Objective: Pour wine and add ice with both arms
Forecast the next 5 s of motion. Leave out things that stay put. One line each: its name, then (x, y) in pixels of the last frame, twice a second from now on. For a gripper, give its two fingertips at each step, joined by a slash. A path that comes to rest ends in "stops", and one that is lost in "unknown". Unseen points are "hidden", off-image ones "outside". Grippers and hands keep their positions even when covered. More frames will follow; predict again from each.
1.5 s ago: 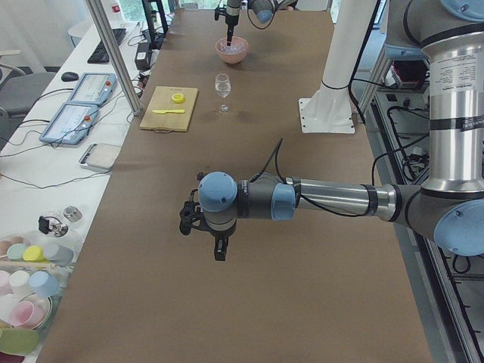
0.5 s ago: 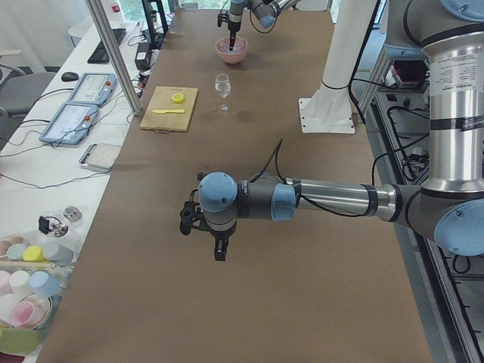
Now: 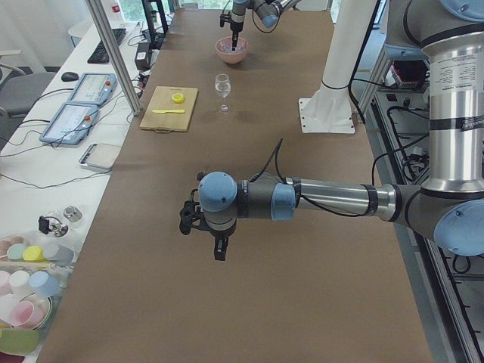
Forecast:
clear ice cube: (233, 50) (229, 48) (225, 47) (221, 45) (219, 55) (218, 65) (217, 73) (219, 75) (222, 77) (222, 82) (223, 88)
robot's right gripper: (233, 51)/(234, 45) (233, 50)/(233, 47) (229, 43)/(229, 40) (221, 46)/(220, 45) (217, 58)/(218, 56) (218, 68)/(219, 66) (216, 74)/(218, 72) (219, 76)/(220, 73) (221, 78)/(222, 75) (221, 79)/(223, 74) (221, 78)/(225, 69)

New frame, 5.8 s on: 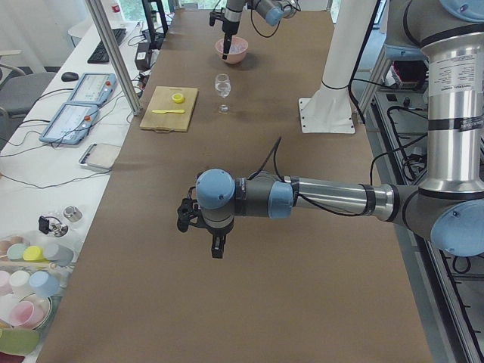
robot's left gripper: (220, 251)/(224, 224) (221, 257)/(225, 230) (227, 266)/(230, 238) (231, 269)/(234, 241) stops
robot's right gripper: (224, 59)/(224, 50) (218, 33)/(216, 24) (222, 15)/(218, 7) (241, 10)/(238, 2) (251, 12)/(249, 4) (251, 11)/(249, 3) stops

